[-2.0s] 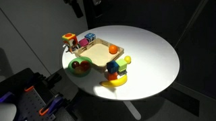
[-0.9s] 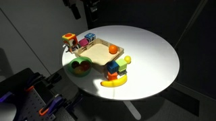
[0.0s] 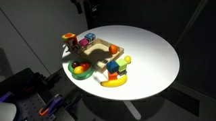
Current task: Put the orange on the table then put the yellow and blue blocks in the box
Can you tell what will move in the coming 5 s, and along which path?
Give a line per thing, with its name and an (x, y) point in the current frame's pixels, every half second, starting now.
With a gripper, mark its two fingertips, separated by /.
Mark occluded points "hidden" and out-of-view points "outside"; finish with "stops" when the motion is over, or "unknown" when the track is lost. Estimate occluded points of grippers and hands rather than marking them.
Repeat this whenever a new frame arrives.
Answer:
gripper: (93, 17)/(81, 14) (98, 21)/(86, 18) (99, 21)/(87, 18) (99, 24)/(89, 21) (104, 32)/(94, 29) (108, 39)/(98, 35) (111, 44)/(102, 40) (114, 45)/(105, 42) (115, 45)/(107, 42) (116, 46)/(108, 43) (117, 48)/(109, 45)

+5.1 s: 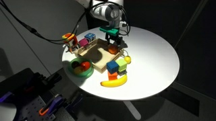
orange fruit: (113, 49) (113, 49) (113, 49) (113, 47) (116, 44) (121, 44) (128, 47) (132, 53) (133, 61) (133, 65) (132, 68)
gripper: (117, 48)/(109, 45) (117, 49)/(109, 46) (116, 50)/(110, 47) (117, 48)/(111, 45) (120, 44)/(113, 41) (126, 44)/(118, 41) (132, 47)/(125, 43) (138, 55)/(129, 50) (139, 63)/(130, 58) (138, 67)/(129, 62) (138, 69)/(128, 62)

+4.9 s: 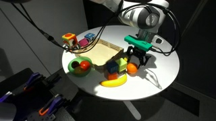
gripper: (138, 69)/(128, 62) (139, 68)/(128, 61) (140, 60)/(129, 54) (137, 53)/(126, 48) (133, 53)/(122, 47) (130, 57)/(119, 51) (127, 61)/(117, 54) (127, 61)/(117, 54) (126, 62)/(116, 55) (127, 64)/(117, 56) (127, 65)/(118, 58)

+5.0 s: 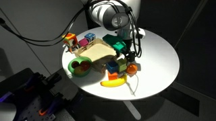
yellow-green block: (121, 65) (121, 64) (120, 63) (117, 61) (112, 59) (107, 56) (104, 59) (101, 61) stops
dark blue block: (112, 67) (112, 67) (112, 67) (111, 67) (108, 67) (106, 67) stops
gripper: (127, 65)/(118, 58) (127, 66)/(119, 59) (125, 65)/(119, 61) (122, 62)/(116, 58) (116, 58)/(111, 55) (111, 56)/(105, 53) (108, 57)/(101, 55) (107, 57)/(97, 54) (108, 57)/(98, 53) (113, 58)/(102, 54) (114, 64)/(103, 59)

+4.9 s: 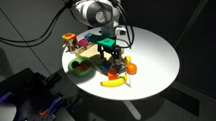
dark blue block: (105, 67) (105, 67) (105, 67) (105, 67) (106, 67) (106, 65) (103, 59) (99, 53) (94, 50) (91, 51) (88, 53)
gripper: (114, 64)/(103, 59) (113, 67)/(101, 62) (112, 68)/(100, 63) (112, 69)/(99, 65) (110, 69)/(102, 67) (110, 67)/(103, 65) (108, 62)/(100, 60) (104, 55)/(96, 53) (98, 51)/(91, 50) (91, 51)/(86, 49) (91, 51)/(85, 47)

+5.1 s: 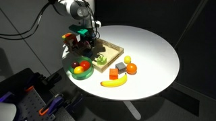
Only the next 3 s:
gripper: (91, 51)/(85, 47) (94, 51)/(87, 47) (96, 50)/(89, 46) (95, 51)/(87, 46) (93, 52)/(85, 46) (90, 51)/(81, 45) (89, 50)/(79, 44)

